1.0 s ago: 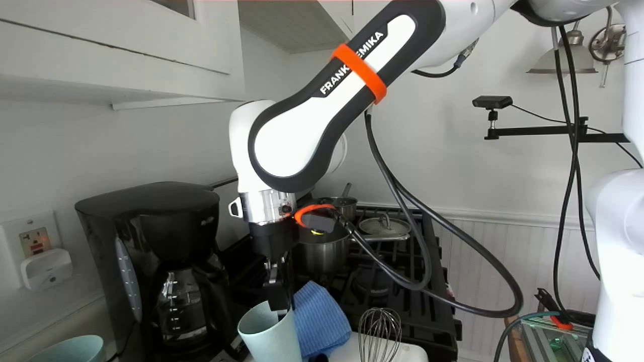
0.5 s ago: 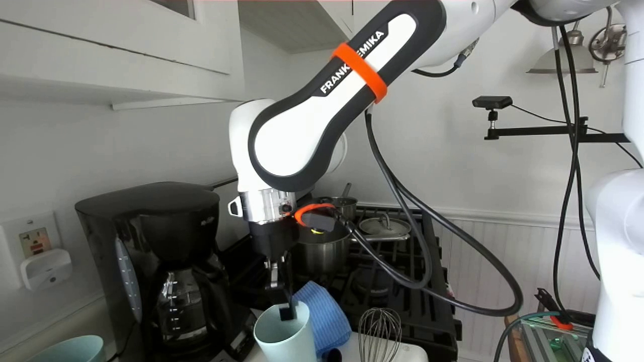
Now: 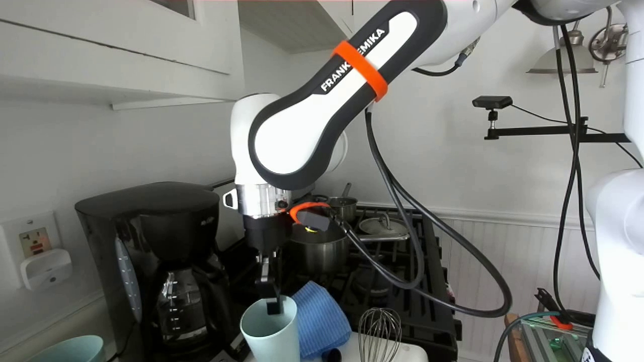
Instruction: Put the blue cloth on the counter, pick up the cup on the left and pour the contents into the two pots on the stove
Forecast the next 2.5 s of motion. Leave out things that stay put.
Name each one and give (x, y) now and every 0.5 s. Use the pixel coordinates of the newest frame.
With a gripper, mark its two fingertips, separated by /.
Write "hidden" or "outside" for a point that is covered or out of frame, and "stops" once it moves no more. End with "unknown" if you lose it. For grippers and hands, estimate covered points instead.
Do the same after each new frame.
gripper: (275, 309)/(274, 310) (270, 323)/(269, 325) (271, 310)/(269, 324) (280, 265)/(280, 286) (306, 236)/(306, 249) (320, 199)/(319, 203)

